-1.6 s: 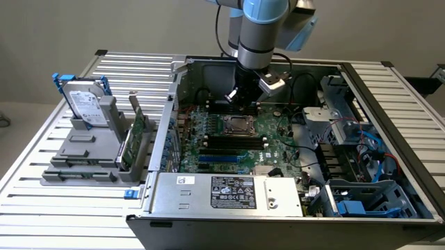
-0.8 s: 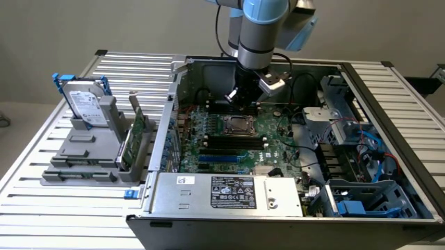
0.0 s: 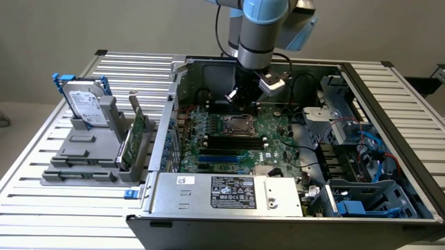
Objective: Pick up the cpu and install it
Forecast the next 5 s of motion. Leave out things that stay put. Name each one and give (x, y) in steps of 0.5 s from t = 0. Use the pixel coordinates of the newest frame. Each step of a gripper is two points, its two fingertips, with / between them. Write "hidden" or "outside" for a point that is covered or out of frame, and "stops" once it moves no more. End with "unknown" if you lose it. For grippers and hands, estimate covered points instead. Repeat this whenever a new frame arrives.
gripper: (243, 113)/(243, 113) (243, 112)/(243, 112) (243, 108)/(244, 108) (244, 103)/(244, 103) (244, 99)/(245, 99) (243, 97)/(244, 97) (243, 97)/(243, 97) (243, 100)/(243, 99) (242, 102)/(243, 102) stops

